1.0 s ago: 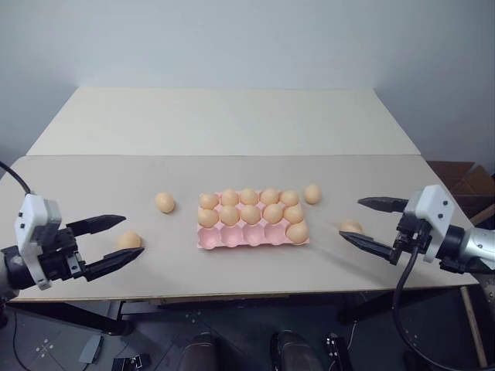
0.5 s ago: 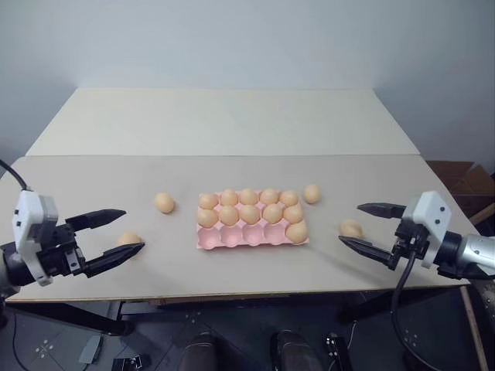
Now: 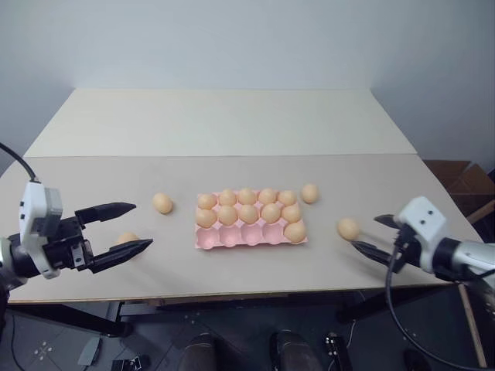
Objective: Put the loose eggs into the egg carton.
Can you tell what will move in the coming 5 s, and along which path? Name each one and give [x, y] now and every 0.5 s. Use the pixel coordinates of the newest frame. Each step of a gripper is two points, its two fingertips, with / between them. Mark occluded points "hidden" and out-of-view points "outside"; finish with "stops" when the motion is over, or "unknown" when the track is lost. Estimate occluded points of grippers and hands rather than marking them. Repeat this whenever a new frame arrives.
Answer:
light brown egg: [348, 229] [345, 225] [273, 223] [272, 233] stops
light brown egg: [309, 193] [309, 193] [309, 193] [308, 193] [305, 192] [305, 192] [286, 203] [259, 215] [245, 226] [249, 234] [248, 234]
left gripper: [137, 206]/[153, 240] [142, 208]/[157, 242] [140, 210]/[156, 246] [137, 210]/[153, 247] [107, 220]/[124, 251] [121, 213]/[137, 246] [121, 214]/[137, 247] [121, 214]/[137, 248] [120, 216]/[137, 249] [112, 222]/[131, 252] [89, 236]/[114, 256]
right gripper: [374, 219]/[350, 242] [352, 220]/[335, 230] [280, 214]/[263, 230] [292, 200]/[271, 229] [356, 219]/[342, 251] [328, 179]/[306, 196] [300, 193]/[282, 206] [271, 209]/[253, 224] [264, 212]/[247, 232] [315, 190]/[296, 221] [343, 211]/[331, 244]

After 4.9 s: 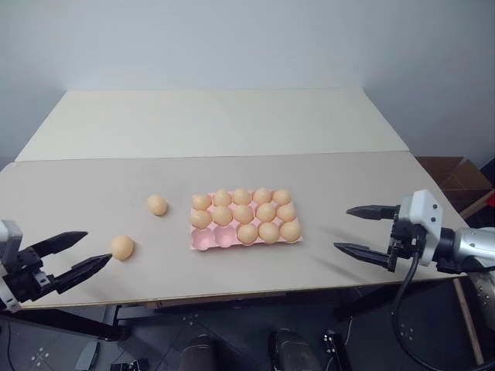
light brown egg: [121, 247] [128, 244] [166, 231] [204, 219] [228, 229] [227, 233] stops
light brown egg: [157, 205] [163, 202] [164, 202] [165, 202] [162, 202] [160, 203] [165, 202] [165, 202] [164, 206] [181, 211] [209, 234]
left gripper: [88, 233]/[113, 254] [93, 249]/[119, 263] [146, 231]/[165, 245] [199, 214]/[210, 228] [225, 218]/[237, 238] [156, 214]/[174, 239] [97, 222]/[122, 244] [138, 198]/[166, 205] [159, 199]/[180, 203] [181, 202]/[197, 215] [201, 215]/[212, 239]
right gripper: [346, 212]/[333, 244] [332, 209]/[320, 245] [327, 207]/[315, 243] [323, 204]/[310, 241] [322, 196]/[308, 233] [321, 198]/[307, 236] [323, 203]/[311, 240] [322, 200]/[309, 237] stops

